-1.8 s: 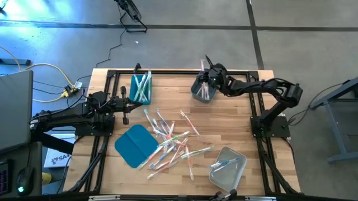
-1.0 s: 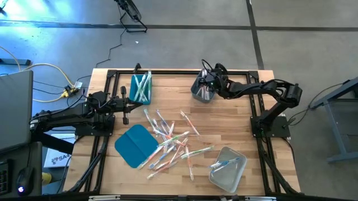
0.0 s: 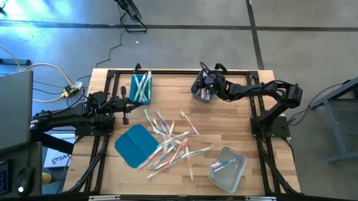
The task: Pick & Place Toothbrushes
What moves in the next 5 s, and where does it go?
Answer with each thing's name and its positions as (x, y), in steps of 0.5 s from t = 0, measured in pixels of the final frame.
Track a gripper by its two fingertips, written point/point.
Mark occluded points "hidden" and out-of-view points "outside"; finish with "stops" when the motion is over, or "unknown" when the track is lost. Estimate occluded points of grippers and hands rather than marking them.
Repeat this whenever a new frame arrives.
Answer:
robot's right gripper: (199, 78)/(203, 77) (190, 79)/(193, 77) (184, 89)/(187, 85) (179, 107)/(181, 102) (183, 114)/(185, 110) (182, 115)/(184, 111) (177, 114)/(178, 110) (188, 128)/(188, 124) (192, 134)/(193, 131) (187, 134)/(187, 131) (183, 135)/(183, 132)

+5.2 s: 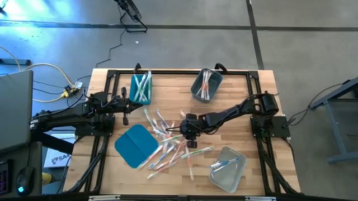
green wrapped toothbrush: (174, 138) (174, 135) (173, 133) (178, 119) (175, 112) (172, 105) (168, 103) (162, 107) stops
robot's left gripper: (143, 105)/(143, 105) (143, 105)/(143, 105) (143, 105)/(143, 105) (143, 105)/(143, 105) (143, 105)/(143, 105) (143, 100)/(144, 103) (146, 96)/(147, 101) (152, 99)/(152, 105) (156, 102)/(156, 107) stops
robot's right gripper: (184, 136)/(184, 133) (184, 136)/(183, 133) (184, 134)/(184, 134) (187, 124)/(187, 124) (186, 112)/(186, 112) (184, 108)/(184, 108) (177, 111)/(177, 111) (172, 114)/(172, 113) (170, 116)/(170, 116) stops

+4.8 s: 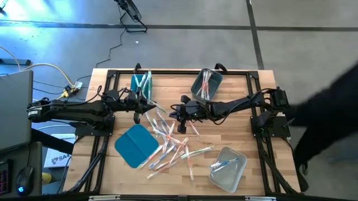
green wrapped toothbrush: (161, 108) (161, 108) (161, 108) (161, 108) (161, 107) (161, 107) (161, 108) (160, 107) (156, 99) (147, 92) (138, 88)
robot's left gripper: (156, 103)/(156, 105) (156, 104)/(156, 105) (156, 104)/(156, 105) (156, 104)/(156, 105) (156, 104)/(156, 105) (156, 104)/(156, 105) (157, 104)/(157, 105) (157, 104)/(157, 104) (156, 99)/(156, 100) (145, 88)/(145, 88) (130, 81)/(131, 81)
robot's right gripper: (170, 116)/(170, 115) (170, 115)/(170, 115) (170, 116)/(170, 114) (174, 118)/(175, 111) (188, 115)/(189, 110) (187, 113)/(188, 112) (192, 114)/(192, 113) (202, 106)/(202, 106) (209, 98)/(210, 97) (213, 88)/(213, 87) (214, 85)/(214, 85)

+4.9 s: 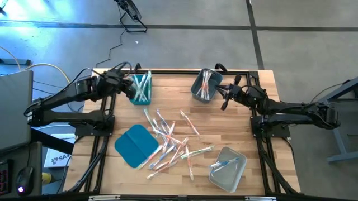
robot's left gripper: (132, 81)/(133, 81) (129, 79)/(129, 79) (133, 82)/(134, 82) (134, 84)/(135, 84) (131, 78)/(136, 80) (135, 75)/(139, 77) (139, 81)/(139, 81) (142, 91)/(142, 91) (141, 96)/(141, 96) (136, 97)/(136, 97) (135, 98)/(135, 98)

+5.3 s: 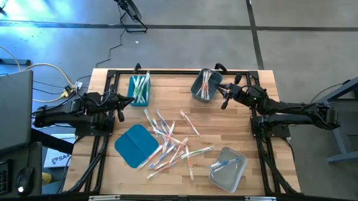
robot's right gripper: (214, 85)/(214, 85) (214, 86)/(214, 85) (214, 87)/(214, 86) (211, 91)/(211, 91) (204, 94)/(204, 94) (197, 98)/(197, 98) (196, 112)/(196, 112) (194, 117)/(194, 117) (192, 119)/(192, 119) (195, 119)/(195, 119) (194, 123)/(196, 121)

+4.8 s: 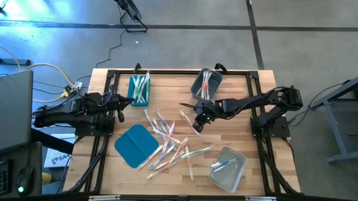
red wrapped toothbrush: (190, 123) (190, 123) (190, 123) (192, 123) (192, 122) (192, 120) (196, 108) (208, 85) (212, 75) (213, 73) (210, 74)
robot's right gripper: (195, 120)/(195, 119) (192, 131)/(194, 125) (191, 128)/(194, 122) (193, 128)/(196, 123) (195, 127)/(196, 126) (196, 126)/(196, 126) (201, 113)/(201, 113) (213, 90)/(213, 89) (218, 78)/(218, 78) (214, 79)/(215, 79) (208, 81)/(209, 81)

